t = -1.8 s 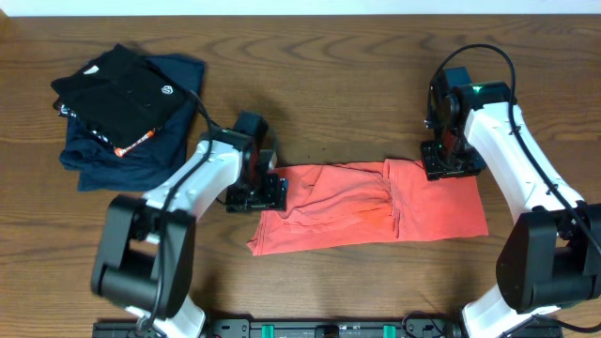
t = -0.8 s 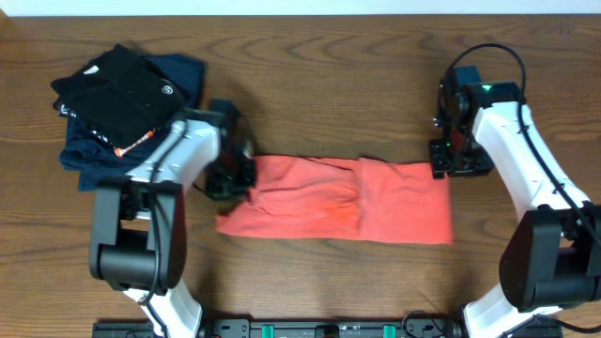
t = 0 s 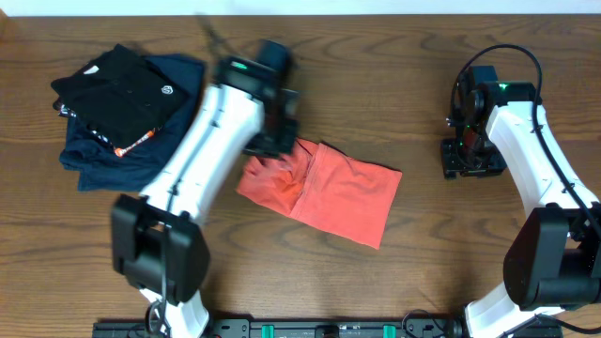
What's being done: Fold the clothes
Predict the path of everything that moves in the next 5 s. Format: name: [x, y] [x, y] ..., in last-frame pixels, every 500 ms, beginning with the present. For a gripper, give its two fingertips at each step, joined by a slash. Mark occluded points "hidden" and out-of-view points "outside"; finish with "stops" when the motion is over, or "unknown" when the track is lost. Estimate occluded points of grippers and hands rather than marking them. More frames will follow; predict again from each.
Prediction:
red t-shirt: [322, 191] [345, 196] [351, 195] [350, 197] [349, 198] [349, 198] [349, 198] [349, 198] [348, 197] [346, 199] [341, 192]
robot's left gripper: [285, 157]/[286, 157] [352, 188]/[353, 188] [363, 200]/[364, 200] [375, 212]/[387, 222] [304, 144]/[319, 149] [297, 162]/[311, 165] [295, 185]/[308, 188] [285, 192]/[300, 194] [286, 131]/[311, 140] [290, 155]/[312, 166] [278, 193]/[298, 198]
robot's right gripper: [449, 177]/[475, 175] [449, 178]/[475, 176] [448, 177]/[474, 176] [447, 177]/[474, 176] [404, 176]/[427, 173] [370, 193]/[387, 190] [383, 192]/[403, 190] [393, 146]/[419, 141] [391, 164]/[409, 161] [367, 232]/[380, 230] [387, 186]/[403, 185]

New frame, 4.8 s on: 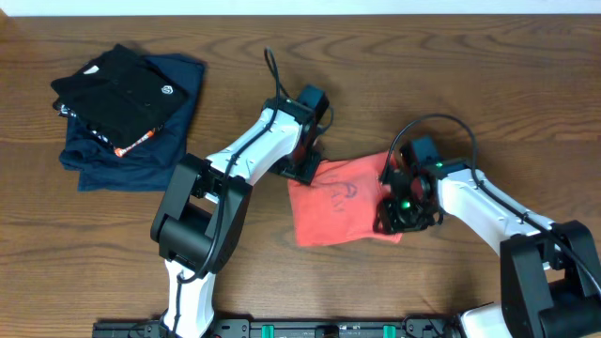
red t-shirt: [345, 200] [340, 189] [341, 189] [341, 190] [347, 199] [307, 166] [235, 101] [173, 79] [129, 79] [116, 90] [115, 90]
robot's left gripper: [282, 172]/[304, 182] [278, 206]/[299, 209] [287, 141]/[325, 149] [299, 147]/[329, 153] [329, 162]/[350, 167] [336, 164]/[337, 164] [236, 74]/[237, 74] [147, 39]/[149, 38] [79, 69]/[80, 68] [27, 81]/[68, 55] [150, 74]/[197, 68]
robot's right gripper: [376, 229]/[391, 227] [397, 160]/[419, 159] [402, 166]/[428, 165] [403, 174]/[430, 173] [403, 176]/[431, 175] [403, 177]/[431, 175] [408, 178]/[437, 176] [409, 178]/[438, 176] [410, 181]/[439, 180] [401, 182]/[445, 180] [392, 147]/[434, 145]

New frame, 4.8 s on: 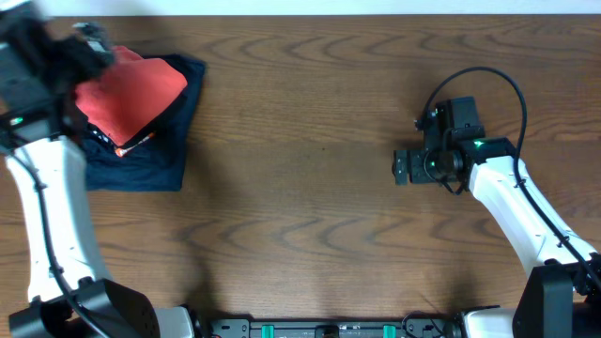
robot's left gripper: [64, 51]/[112, 32] [179, 119]/[225, 119] [146, 134]/[202, 133] [131, 181]/[192, 181] [131, 182]/[193, 182] [132, 182]/[193, 182] [132, 182]/[193, 182] [132, 182]/[193, 182] [132, 182]/[193, 182] [132, 182]/[193, 182] [133, 194]/[194, 193]
robot's right gripper: [393, 167]/[436, 165] [417, 131]/[462, 132] [462, 124]/[523, 123] [463, 196]/[523, 196] [459, 218]/[518, 218] [463, 189]/[524, 187] [447, 183]/[503, 179] [441, 189]/[495, 185] stops

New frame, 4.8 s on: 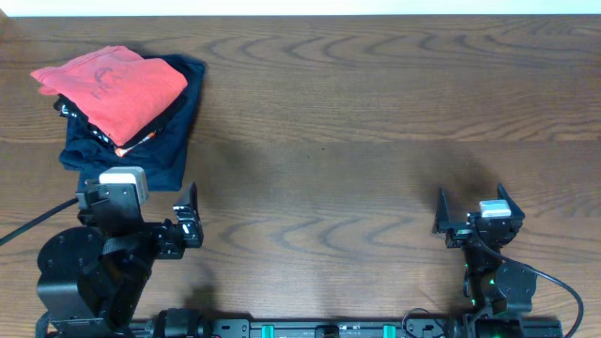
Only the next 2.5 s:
robot's left gripper: [132, 182]/[193, 182] [149, 203]/[204, 202] [159, 185]/[210, 184] [160, 191]/[210, 189] stops

